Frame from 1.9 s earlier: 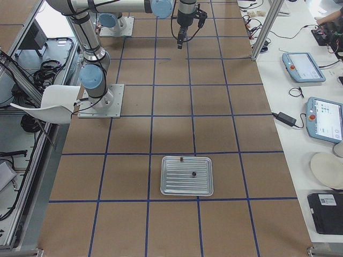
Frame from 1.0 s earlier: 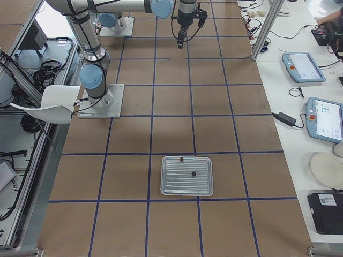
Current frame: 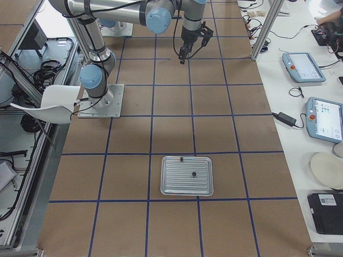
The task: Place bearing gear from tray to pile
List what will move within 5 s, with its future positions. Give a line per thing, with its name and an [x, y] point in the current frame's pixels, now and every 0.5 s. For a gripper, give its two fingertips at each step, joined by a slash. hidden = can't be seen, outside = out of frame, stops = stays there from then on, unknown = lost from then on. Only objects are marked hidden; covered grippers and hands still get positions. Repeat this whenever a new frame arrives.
small black bearing gear: [194, 174] [194, 174] [194, 174] [194, 174] hidden hidden hidden hidden [195, 171] [199, 128] [204, 86]
robot's right gripper: [189, 53]/[182, 63] [190, 79]/[184, 92] [192, 112]/[188, 127] [195, 141]/[193, 157] [196, 160]/[193, 176] [195, 167]/[192, 182] [195, 170]/[193, 183] [194, 174]/[193, 179] [196, 164]/[195, 168] [210, 122]/[210, 126] [209, 81]/[208, 83]

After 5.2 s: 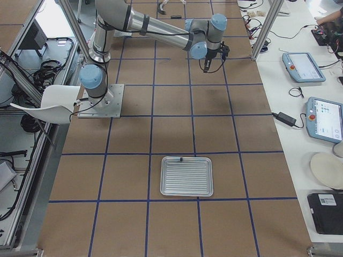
small black bearing gear: [205, 72] [193, 57] [183, 56] [181, 56] [181, 56] hidden hidden hidden [181, 57] [183, 54] [184, 39]
robot's left gripper: outside outside outside outside/[179, 2] [181, 12]/[182, 19] [181, 28]/[182, 36] [177, 46]/[178, 54] [180, 52]/[180, 60] [180, 54]/[180, 59] [182, 53]/[182, 56] [187, 35]/[187, 38]
robot's right gripper: [205, 69]/[205, 72] [193, 54]/[193, 57] [183, 54]/[183, 57] [181, 53]/[180, 56] [191, 51]/[189, 60] [199, 69]/[197, 80] [196, 96]/[198, 110] [191, 113]/[194, 128] [186, 127]/[193, 141] [176, 142]/[189, 153] [173, 152]/[190, 156]

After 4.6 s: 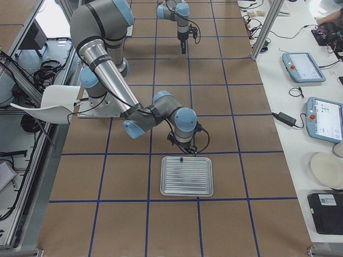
small black bearing gear: [184, 53] [184, 35] [184, 17] [183, 13] stops
small black bearing gear: [182, 159] [182, 159] [182, 159] [182, 159] [182, 159] [181, 160] [180, 160] [179, 161] [184, 144] [188, 119] [188, 88]
robot's left gripper: [184, 50]/[184, 53] [187, 30]/[187, 32] [183, 14]/[184, 16] [181, 11]/[181, 13] [182, 6]/[182, 11] [185, 1]/[185, 8] outside/[187, 4] outside stops
robot's right gripper: [174, 145]/[189, 155] [174, 154]/[191, 156] [176, 159]/[192, 159] [176, 160]/[191, 160] [174, 158]/[189, 159] [174, 159]/[188, 159] [176, 161]/[181, 162] [177, 161]/[179, 162] [181, 145]/[183, 146] [195, 113]/[197, 114] [197, 81]/[199, 82]

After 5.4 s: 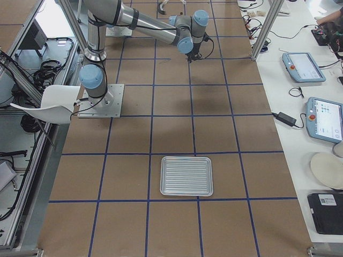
small black bearing gear: [189, 62] [181, 54] [177, 51] [175, 51] [174, 50] [174, 50] [174, 51] [174, 52] [174, 53] hidden hidden
robot's left gripper: outside outside outside outside/[185, 7] [181, 18]/[183, 26] [176, 37]/[178, 45] [171, 45]/[174, 53] [172, 46]/[174, 54] [172, 48]/[174, 55] [174, 50]/[174, 53] [179, 43]/[179, 46]
robot's right gripper: [189, 61]/[190, 62] [181, 53]/[182, 54] [175, 49]/[177, 50] [175, 46]/[182, 50] [189, 55]/[195, 63] [188, 58]/[190, 69] [185, 50]/[185, 62] [183, 46]/[184, 57] [179, 41]/[181, 52] stops

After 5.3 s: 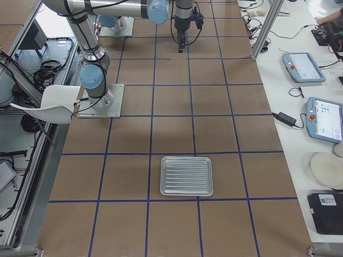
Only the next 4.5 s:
robot's left gripper: [181, 32]/[181, 34] [179, 15]/[179, 17] [180, 10]/[180, 12] [182, 9]/[182, 11] [182, 8]/[181, 10] [182, 2]/[182, 8] outside outside outside outside

